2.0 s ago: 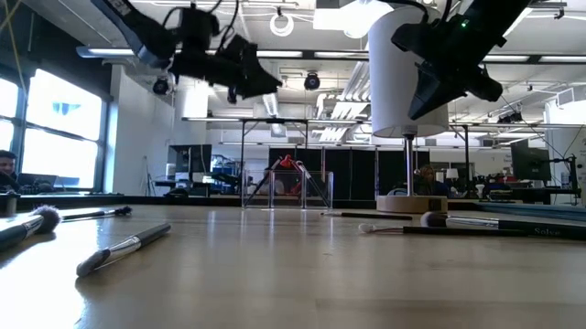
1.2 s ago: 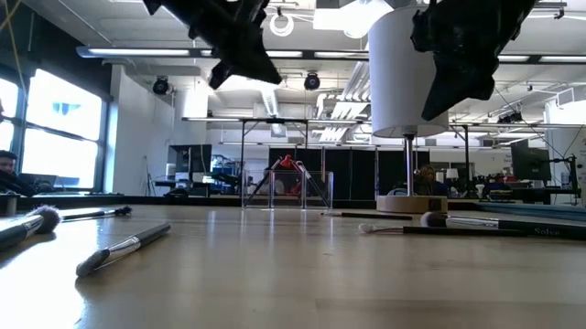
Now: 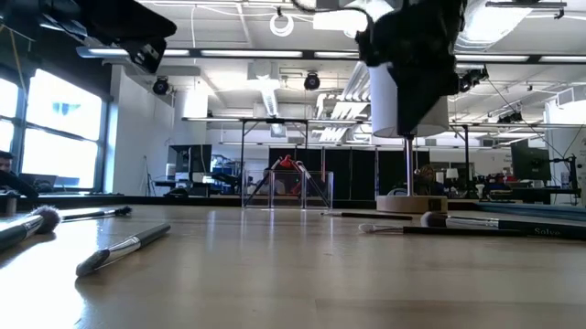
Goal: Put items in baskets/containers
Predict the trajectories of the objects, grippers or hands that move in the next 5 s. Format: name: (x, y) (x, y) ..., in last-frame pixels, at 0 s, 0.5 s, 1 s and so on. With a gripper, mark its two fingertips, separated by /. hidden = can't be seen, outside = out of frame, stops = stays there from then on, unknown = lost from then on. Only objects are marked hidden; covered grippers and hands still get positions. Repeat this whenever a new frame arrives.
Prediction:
thick black powder brush: (511, 227) (511, 227) (511, 227) (487, 216) (337, 151) (288, 130) (292, 160) (283, 181) stops
robot's left gripper: (174, 27)/(174, 27) (171, 27)/(171, 27) (167, 37)/(167, 37) (170, 44)/(170, 44) (189, 56)/(189, 56) (196, 56)/(196, 56) (196, 56)/(196, 56) (196, 55)/(196, 55) (195, 56)/(195, 53) (198, 61)/(200, 48) (158, 98)/(169, 94)
robot's right gripper: (405, 135)/(405, 135) (424, 175)/(429, 176) (437, 220)/(441, 217) (429, 222)/(429, 222) (294, 123)/(294, 123) (280, 103)/(280, 103) (281, 127)/(283, 128) (276, 108)/(281, 110) (305, 99)/(306, 100) (392, 138)/(392, 138) (446, 145)/(446, 145)

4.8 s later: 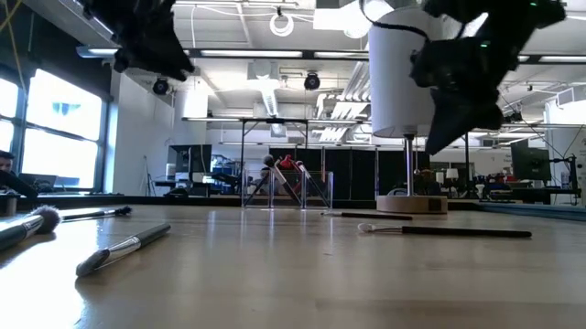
small dark-bristled makeup brush: (91, 215) (91, 215) (91, 215) (91, 215) (91, 215) (91, 215) (94, 216) (151, 204) (247, 156) (287, 119) (285, 132)
robot's left gripper: (187, 79)/(194, 71) (127, 133)/(143, 133) (127, 161)/(144, 164) (122, 180)/(140, 182) (118, 192)/(136, 194) (114, 207)/(132, 210) (120, 218)/(126, 219) (152, 204)/(153, 204) (271, 140)/(271, 140) (290, 83)/(290, 83) (284, 102)/(284, 102)
robot's right gripper: (429, 153)/(429, 153) (448, 130)/(448, 131) (452, 130)/(452, 130) (453, 131)/(453, 131) (451, 131)/(451, 131) (451, 131)/(451, 131) (451, 130)/(451, 130) (451, 130)/(451, 130) (450, 128)/(450, 128) (444, 129)/(444, 129) (438, 127)/(438, 127)

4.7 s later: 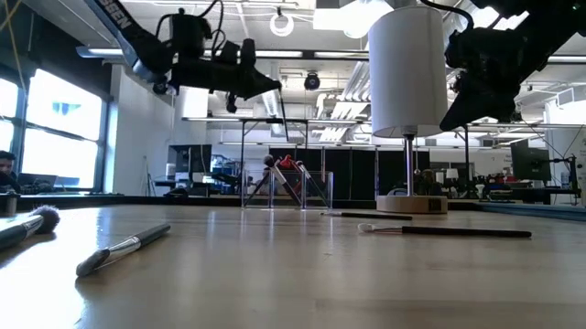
small dark-bristled makeup brush: (283, 112) (286, 145) (284, 158) (293, 180) (295, 186) stops
robot's left gripper: (278, 84)/(278, 84) (286, 121)/(286, 121) (282, 132)/(283, 131) (287, 113)/(292, 107) (285, 88)/(294, 82) (263, 85)/(264, 84) (250, 57)/(250, 56) (186, 44)/(186, 44) (170, 43)/(170, 43) stops
robot's right gripper: (442, 129)/(442, 129) (434, 123)/(434, 123) (431, 120)/(431, 120) (432, 121)/(432, 121) (432, 122)/(432, 122) (432, 122)/(433, 122) (432, 121)/(432, 122) (406, 100)/(407, 100) (515, 117)/(516, 117) outside outside

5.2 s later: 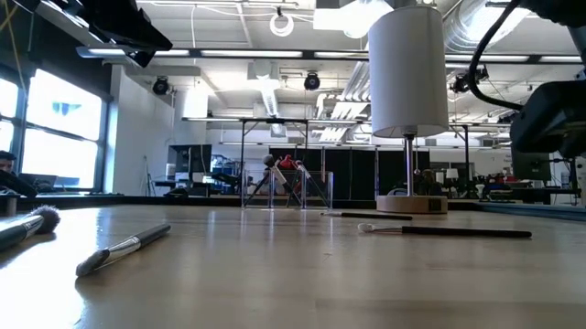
slim black and silver brush: hidden hidden hidden hidden (488, 163) (355, 134) (312, 122) (311, 149) (309, 176) stops
robot's left gripper: (170, 45)/(170, 45) (170, 45)/(170, 45) (170, 45)/(170, 45) (171, 47)/(171, 47) (177, 53)/(177, 53) (188, 53)/(188, 53) (189, 59)/(189, 59) (192, 67)/(192, 67) (192, 69)/(192, 69) stops
robot's right gripper: outside outside outside outside (434, 114)/(434, 114) (336, 92)/(336, 92) (307, 86)/(307, 86) (307, 119)/(307, 119) (308, 128)/(312, 128) (319, 91)/(322, 94) (381, 128)/(382, 128)

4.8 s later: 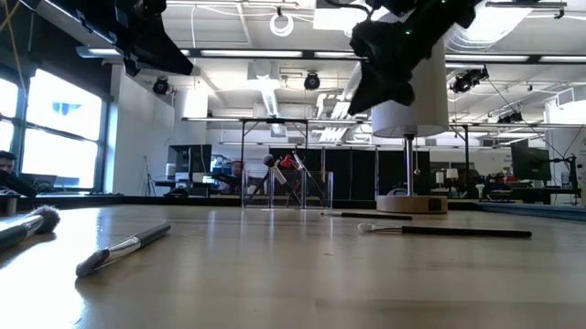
fluffy round blush brush: (16, 232) (16, 232) (16, 232) (16, 232) (16, 232) (16, 232) (21, 232) (57, 208) (192, 129) (258, 117) (264, 135)
robot's left gripper: (192, 71)/(193, 67) (188, 78)/(194, 70) (164, 92)/(180, 88) (87, 110)/(121, 109) (22, 146)/(87, 156) (9, 217)/(82, 219) (30, 234)/(67, 234) (114, 199)/(116, 199) (209, 104)/(209, 104) (270, 98)/(270, 98) (272, 112)/(272, 112)
robot's right gripper: (349, 112)/(349, 113) (419, 130)/(419, 131) (466, 134)/(466, 134) (490, 140)/(490, 140) (493, 139)/(493, 139) (494, 139)/(494, 139) (493, 139)/(493, 139) (493, 139)/(493, 139) (479, 134)/(479, 134) (452, 133)/(452, 133) (438, 128)/(438, 128)

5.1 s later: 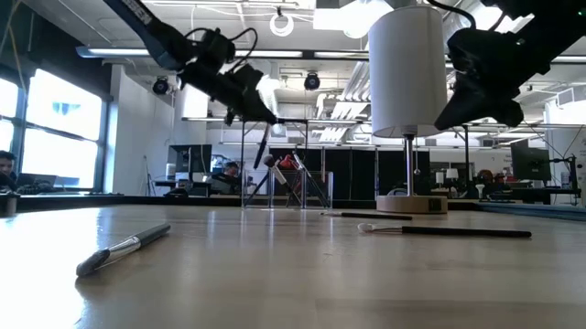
fluffy round blush brush: (265, 140) (270, 158) (269, 165) (267, 171) (266, 177) stops
robot's left gripper: (274, 118)/(274, 118) (279, 132)/(279, 132) (278, 139)/(280, 137) (270, 111)/(274, 107) (248, 92)/(255, 86) (212, 105)/(212, 105) (201, 86)/(201, 86) (172, 64)/(172, 64) stops
robot's right gripper: (437, 127)/(437, 128) (433, 125)/(433, 125) (432, 125)/(432, 125) (431, 127)/(431, 127) (431, 126)/(431, 126) (421, 106)/(421, 106) (370, 88)/(370, 88) (329, 135)/(329, 135) (323, 181)/(328, 182) (322, 213)/(327, 212) (324, 225)/(325, 225)

